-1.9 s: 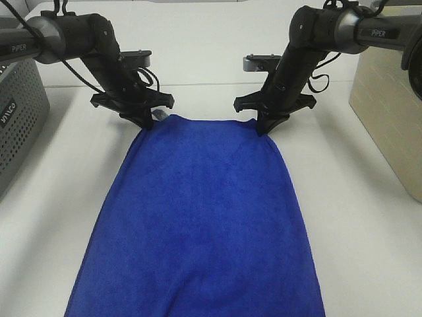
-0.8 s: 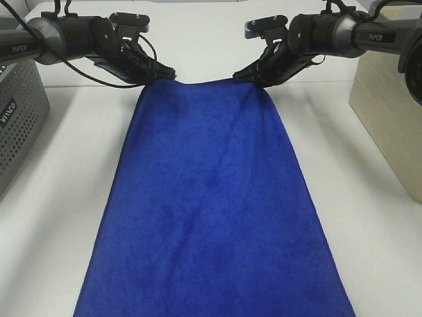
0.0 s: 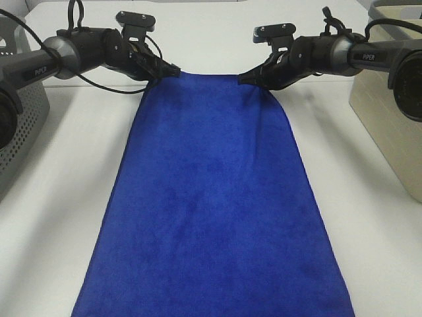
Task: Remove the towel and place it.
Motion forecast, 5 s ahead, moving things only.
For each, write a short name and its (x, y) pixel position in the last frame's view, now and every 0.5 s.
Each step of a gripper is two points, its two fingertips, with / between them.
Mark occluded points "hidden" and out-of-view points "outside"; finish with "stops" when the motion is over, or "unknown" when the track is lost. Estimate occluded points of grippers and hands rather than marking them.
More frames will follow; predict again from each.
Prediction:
right gripper: (255, 87)/(258, 89) (256, 91)/(259, 93) (253, 91)/(260, 93) (260, 79)/(271, 78) outside outside outside outside outside outside outside

